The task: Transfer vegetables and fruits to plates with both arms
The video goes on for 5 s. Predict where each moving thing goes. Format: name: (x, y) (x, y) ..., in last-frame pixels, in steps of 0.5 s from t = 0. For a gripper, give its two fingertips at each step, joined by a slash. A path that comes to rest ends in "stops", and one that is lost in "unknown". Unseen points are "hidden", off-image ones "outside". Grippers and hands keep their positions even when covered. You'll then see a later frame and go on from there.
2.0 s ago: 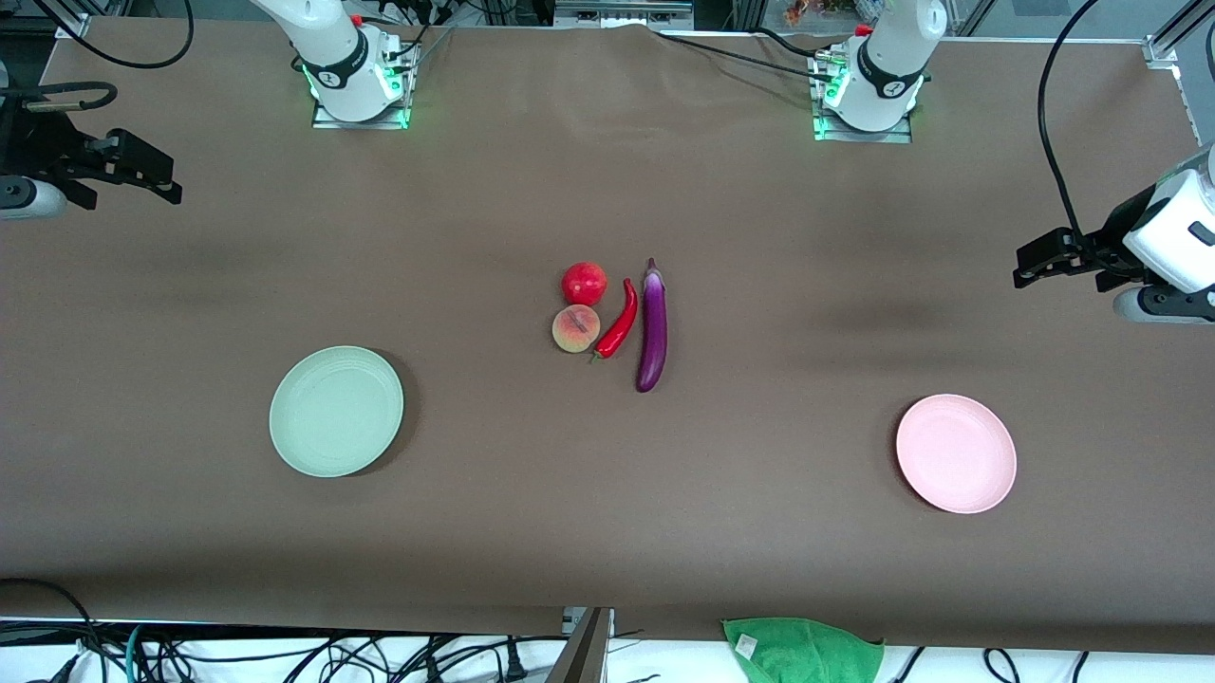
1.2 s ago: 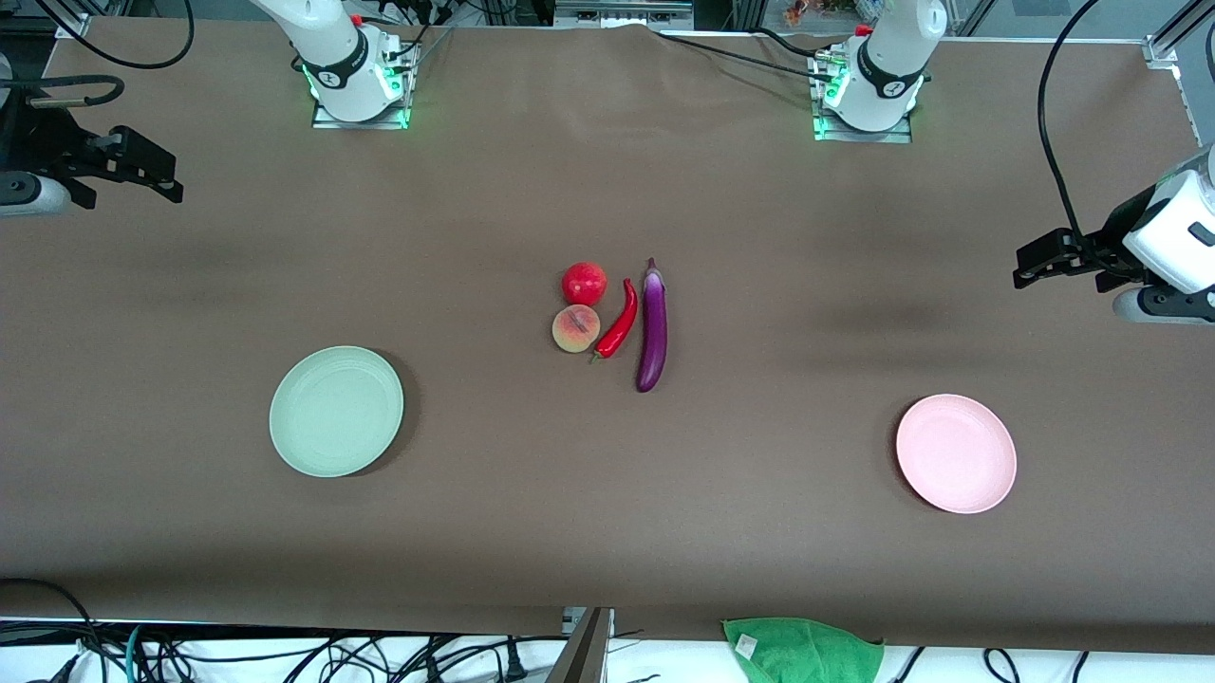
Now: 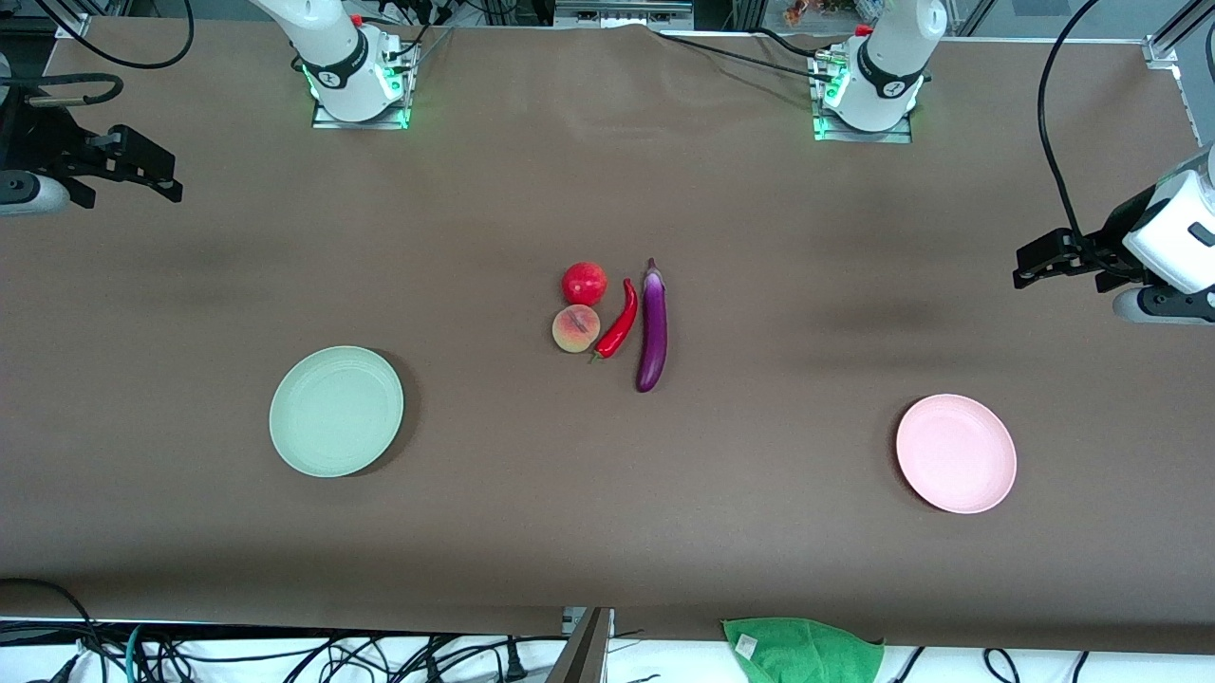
robot's left gripper: (1017, 281)/(1093, 283) (1017, 281)/(1093, 284) (1017, 281)/(1093, 284) (1016, 281)/(1092, 284) (1016, 281)/(1091, 284) (1015, 281)/(1090, 284) (1015, 281)/(1090, 284) (1015, 281)/(1090, 284) (1007, 280)/(1081, 283) (944, 293)/(1011, 301) (867, 323)/(927, 332)
robot's right gripper: (96, 201)/(176, 195) (97, 200)/(177, 194) (98, 197)/(178, 192) (99, 198)/(179, 192) (101, 198)/(180, 193) (188, 216)/(262, 216) (372, 279)/(437, 287) (491, 297)/(546, 313) (538, 311)/(587, 327) (547, 317)/(594, 332) (549, 322)/(595, 336)

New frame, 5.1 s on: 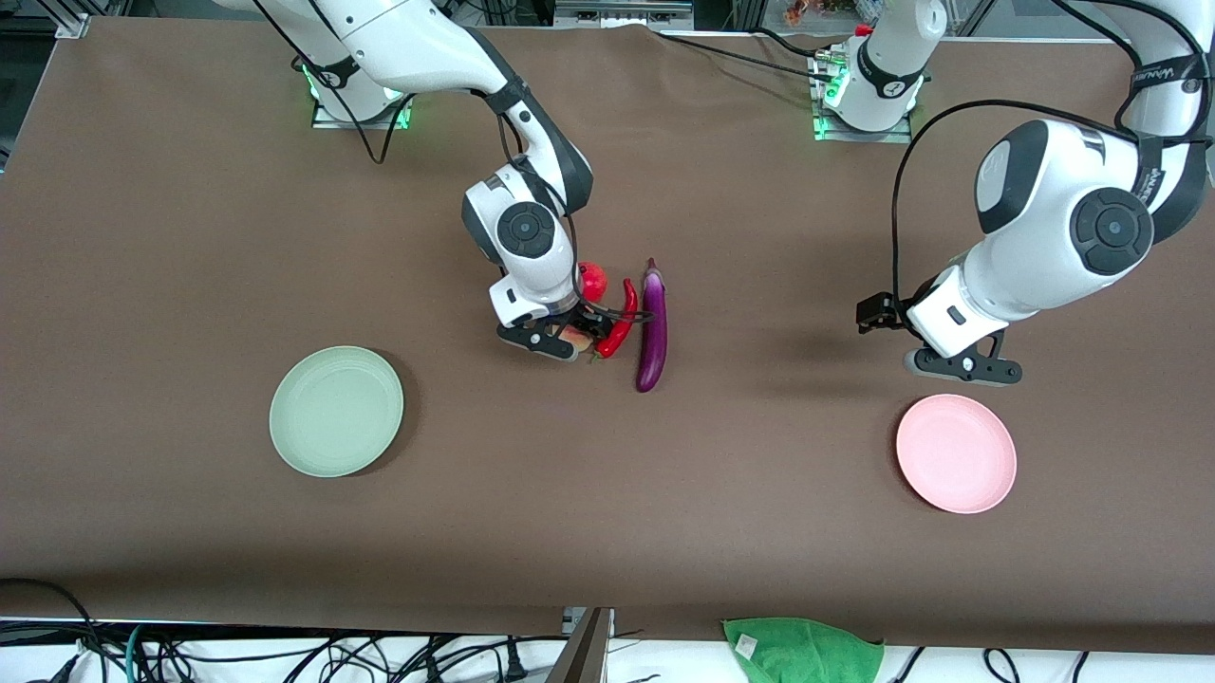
peach: (575, 328) (572, 331) (568, 333) (523, 338) (431, 347) (335, 371) (339, 377) (344, 377) (357, 372) hidden (355, 370)
purple eggplant: (653, 328) (653, 328) (653, 328) (653, 328) (653, 328) (653, 328) (653, 328) (653, 328) (653, 329) (668, 344) (744, 387)
robot's left gripper: (863, 326)/(922, 335) (848, 332)/(906, 341) (831, 332)/(888, 340) (827, 333)/(883, 340) (750, 331)/(805, 334) (691, 334)/(744, 336) (658, 327)/(708, 331) (642, 320)/(690, 325) (637, 316)/(674, 319) (647, 328)/(666, 329) (727, 378)/(748, 379)
robot's right gripper: (549, 323)/(595, 337) (553, 326)/(592, 339) (549, 328)/(588, 341) (500, 332)/(543, 344) (397, 352)/(443, 356) (308, 379)/(352, 377) (315, 385)/(358, 382) (307, 393)/(357, 389) (346, 373)/(396, 377) (418, 324)/(466, 341) (478, 285)/(522, 308)

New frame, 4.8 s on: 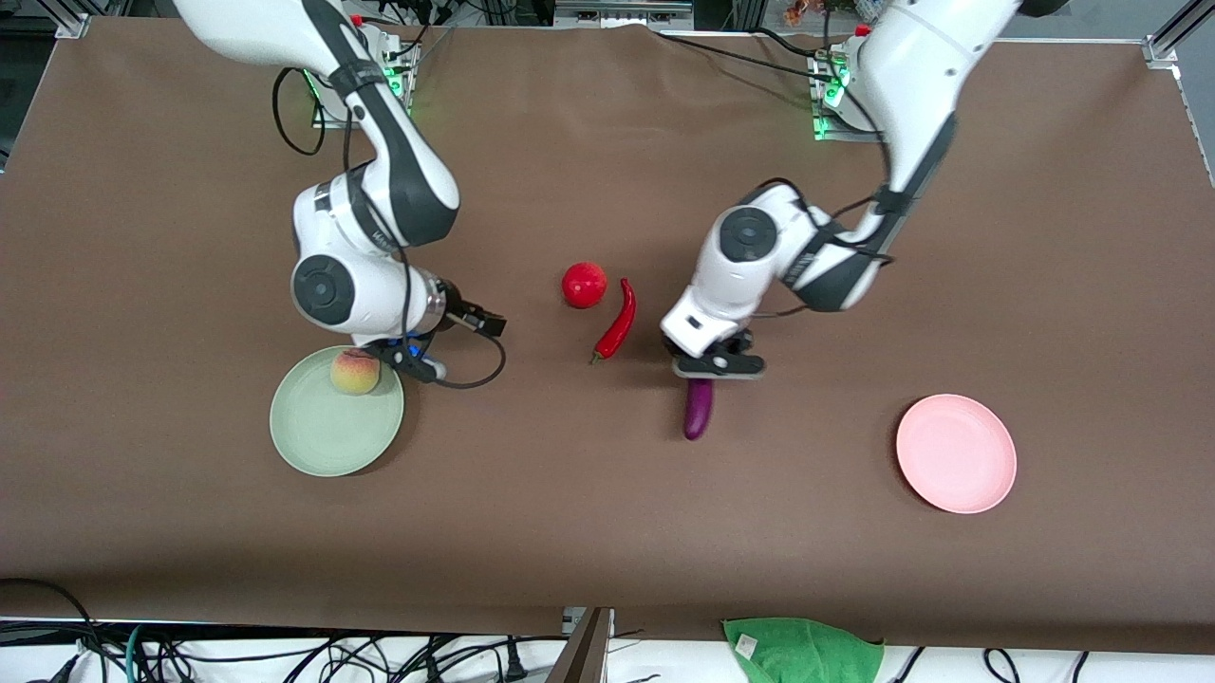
red pomegranate: (585, 285) (585, 285) (584, 285) (578, 287) (546, 298) (459, 333) (371, 368) (327, 393) (336, 409) (348, 427) (349, 441)
purple eggplant: (701, 374) (823, 412) (921, 422) (957, 419) (959, 425) (961, 431) (964, 438) stops
robot's left gripper: (688, 362)/(708, 362) (805, 395)/(826, 397) (912, 406)/(932, 409) (945, 403)/(966, 405) (946, 410)/(966, 412) (945, 412)/(965, 414) (953, 427)/(973, 429) (945, 430)/(977, 433) (902, 432)/(953, 437) (749, 402)/(799, 405) (643, 364)/(693, 375)
robot's right gripper: (452, 299)/(498, 321) (536, 259)/(578, 279) (565, 252)/(606, 268) (561, 271)/(601, 285) (560, 282)/(595, 295) (511, 303)/(552, 316) (360, 357)/(406, 358) (302, 389)/(348, 382) (322, 406)/(364, 397) (317, 414)/(365, 404) (272, 415)/(325, 406)

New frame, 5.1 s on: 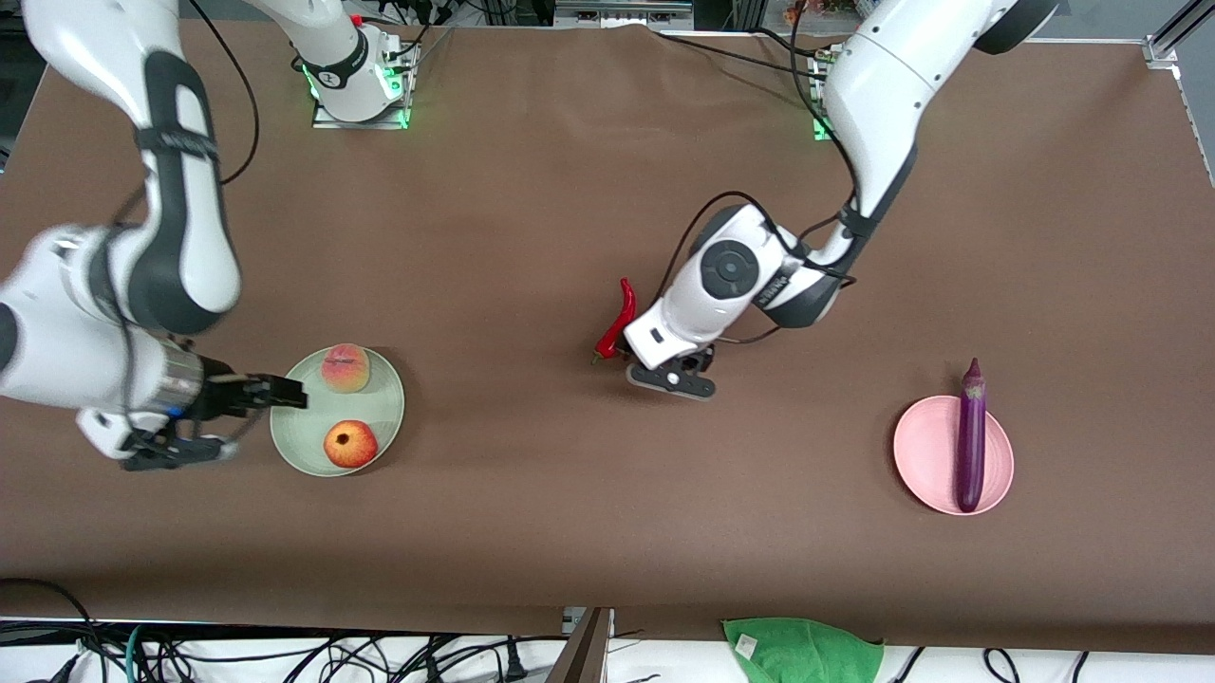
red chili pepper: (619, 323) (619, 323) (623, 327) (631, 336) (731, 389) (873, 437) (940, 444) stops
robot's left gripper: (628, 356)/(677, 368) (599, 329)/(646, 345) (594, 314)/(639, 329) (609, 324)/(630, 331) (709, 390)/(724, 394) (872, 441)/(888, 448) (935, 444)/(951, 450) (939, 441)/(955, 447) (929, 438)/(955, 447) (926, 437)/(977, 454) (952, 382)/(1011, 391)
robot's right gripper: (248, 410)/(304, 402) (152, 311)/(222, 303) (105, 233)/(181, 224) (137, 230)/(210, 222) (130, 226)/(206, 218) stops

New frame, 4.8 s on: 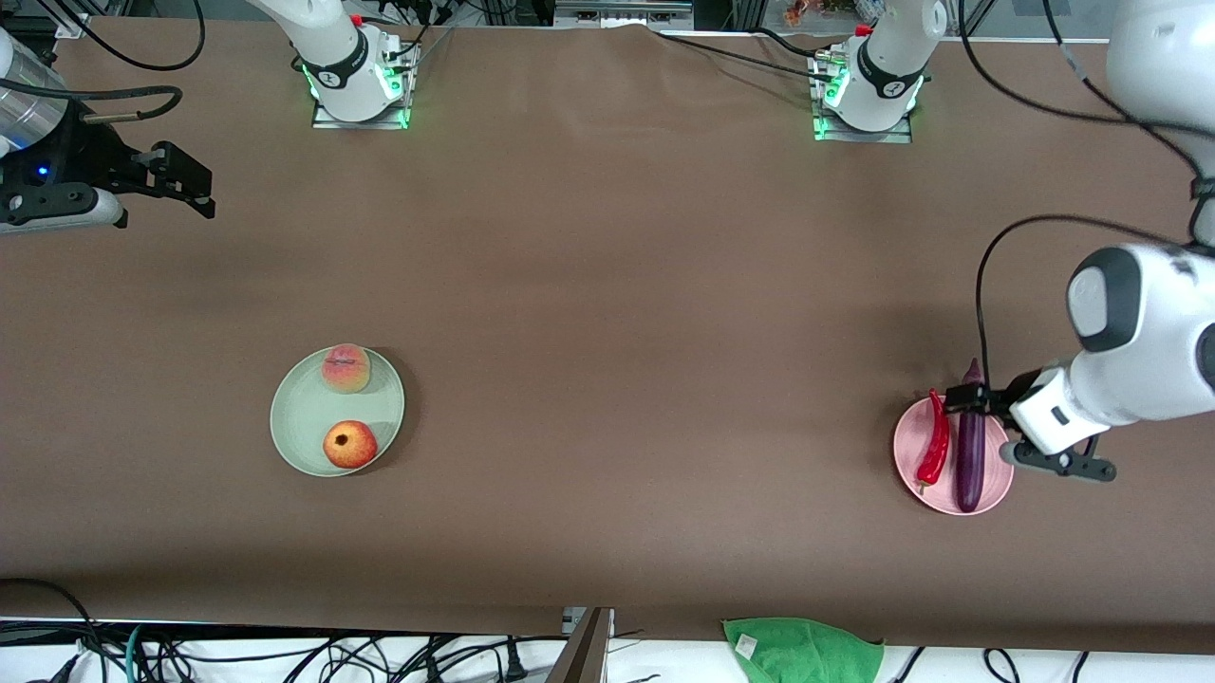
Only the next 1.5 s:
robot's left gripper: (945, 411)/(1001, 423) (971, 332)/(1038, 339) (1016, 275)/(1094, 281) (1018, 265)/(1095, 265)

